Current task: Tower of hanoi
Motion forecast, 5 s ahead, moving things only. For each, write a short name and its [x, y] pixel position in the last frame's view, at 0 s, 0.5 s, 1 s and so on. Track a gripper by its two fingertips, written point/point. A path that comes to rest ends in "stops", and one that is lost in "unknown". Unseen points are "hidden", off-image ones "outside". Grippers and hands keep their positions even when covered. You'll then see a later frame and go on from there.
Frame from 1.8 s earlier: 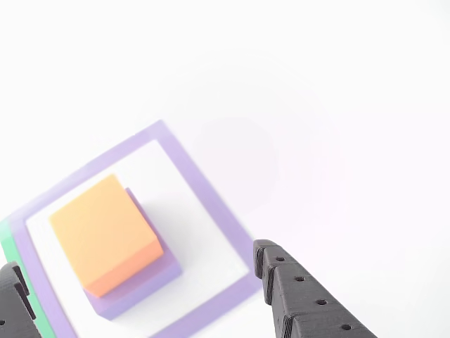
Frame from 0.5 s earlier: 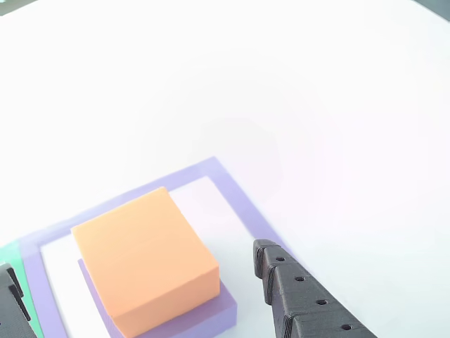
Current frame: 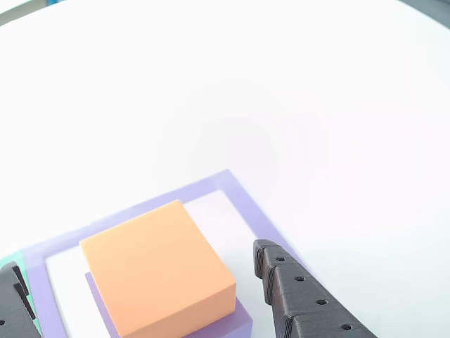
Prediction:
orange block: [159, 276] [166, 267] [172, 263] [179, 259] [185, 254] [191, 250] stops
small blue cube: hidden hidden hidden hidden hidden hidden [63, 226] [75, 208] hidden hidden hidden
green block: hidden hidden hidden hidden hidden hidden [76, 231] [88, 214] [63, 238] [28, 274] [0, 303]
black robot gripper: [13, 263]/[261, 242] [30, 259]/[261, 242] [82, 248]/[261, 242] [102, 245]/[261, 242] [111, 244]/[262, 242] [120, 244]/[262, 242] stops

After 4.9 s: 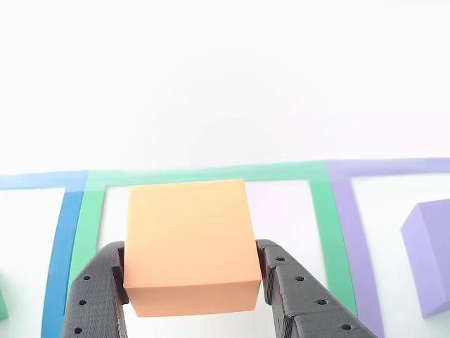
orange block: [191, 249] [191, 254] [191, 258] [195, 272] [214, 289] [254, 245] [304, 174] [352, 173] [365, 208] [390, 252] [427, 303]
small blue cube: hidden hidden hidden hidden hidden [37, 230] [120, 142] [191, 115] [179, 146] [145, 182] [174, 223]
green block: [0, 303] hidden hidden hidden hidden [49, 242] [134, 157] [199, 131] [188, 163] [161, 210] [188, 254]
black robot gripper: [120, 244]/[262, 242] [119, 244]/[262, 242] [117, 244]/[261, 242] [110, 244]/[261, 242] [128, 244]/[261, 242] [190, 244]/[261, 242] [221, 246]/[261, 242] [221, 246]/[261, 242] [142, 243]/[261, 242] [30, 258]/[261, 242] [27, 259]/[261, 242]

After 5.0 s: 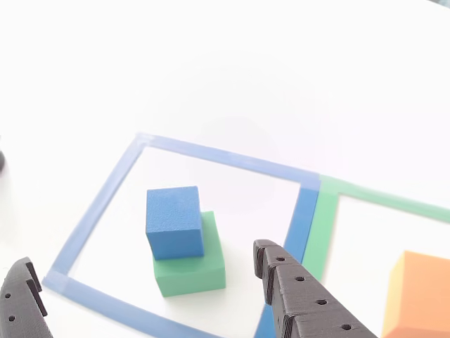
orange block: [427, 303] [443, 328] [449, 337] [449, 337] hidden hidden hidden hidden [352, 306] [290, 231] [214, 190]
small blue cube: [174, 223] [174, 252] [186, 261] [201, 253] [218, 267] [219, 269] [221, 273] stops
green block: [188, 254] [190, 284] [202, 295] [216, 289] [234, 306] [238, 309] [247, 315] [250, 331] [187, 296] [135, 218] [86, 205]
black robot gripper: [27, 259]/[261, 242] [31, 258]/[261, 242] [33, 258]/[261, 242] [33, 258]/[261, 242] [65, 251]/[261, 242] [142, 243]/[262, 242] [178, 243]/[262, 242] stops

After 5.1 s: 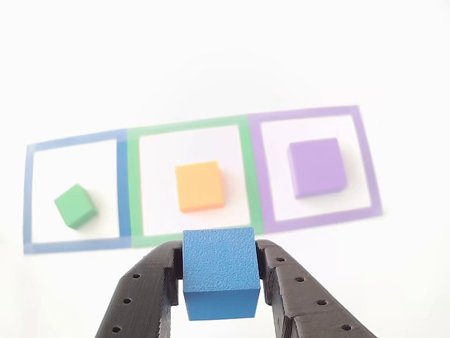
orange block: [200, 187] [120, 244] [34, 309] [4, 337] [0, 337] [0, 337] [0, 337] hidden [216, 200] [299, 184] [355, 226]
small blue cube: [221, 273] [221, 273] [221, 273] [221, 273] [221, 273] [220, 275] [219, 300] [264, 275] [361, 184] [426, 201] [449, 227]
green block: [76, 206] [0, 287] hidden hidden hidden hidden hidden hidden [65, 213] [139, 166] [169, 188]
black robot gripper: [178, 243]/[262, 242] [178, 243]/[262, 242] [178, 243]/[262, 242] [178, 243]/[262, 242] [178, 243]/[262, 242] [154, 243]/[262, 242] [114, 244]/[261, 242] [150, 245]/[261, 242] [218, 245]/[261, 242] [188, 245]/[261, 242] [98, 249]/[261, 242]

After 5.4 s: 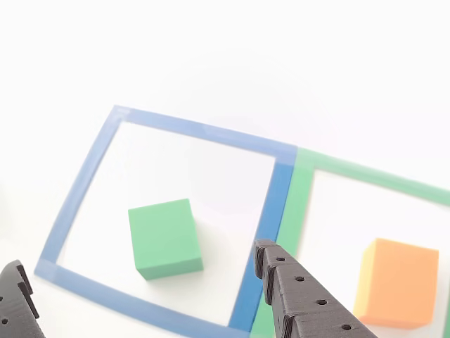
orange block: [397, 283] [418, 311] [449, 304] [449, 313] [449, 324] hidden hidden hidden [397, 328] [315, 260] [236, 194]
small blue cube: hidden hidden hidden hidden hidden hidden hidden hidden hidden [433, 271] [360, 186]
green block: [165, 239] [164, 265] [169, 254] [170, 260] [192, 268] [204, 265] [205, 263] stops
black robot gripper: [18, 262]/[261, 242] [17, 262]/[261, 242] [17, 262]/[261, 242] [19, 262]/[261, 242] [33, 258]/[261, 242] [70, 249]/[261, 242] [145, 242]/[262, 242] stops

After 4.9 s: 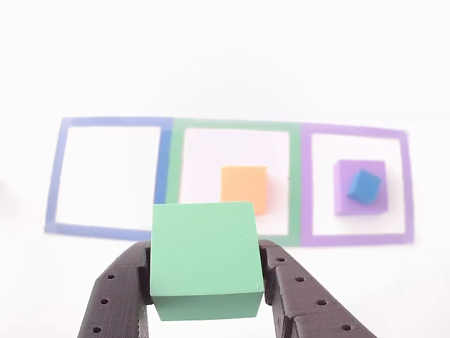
orange block: [244, 191] [202, 204] [194, 269] [204, 312] [213, 316] [207, 297] [208, 287] [214, 294] [208, 301] [199, 324] [175, 300]
small blue cube: [364, 187] [342, 184] [386, 236] [432, 260] [449, 258] [449, 238] [449, 227] [449, 235] [449, 239] [448, 262] [389, 250]
green block: [207, 261] [207, 261] [207, 261] [207, 261] [207, 261] [207, 261] [207, 261] [207, 261] [205, 263] [201, 293] [174, 281]
black robot gripper: [148, 242]/[264, 242] [148, 242]/[264, 242] [148, 242]/[264, 242] [148, 242]/[264, 242] [148, 242]/[264, 242] [148, 242]/[264, 242] [148, 242]/[264, 242] [148, 242]/[264, 242] [121, 244]/[262, 242] [90, 247]/[261, 242] [149, 245]/[261, 242]

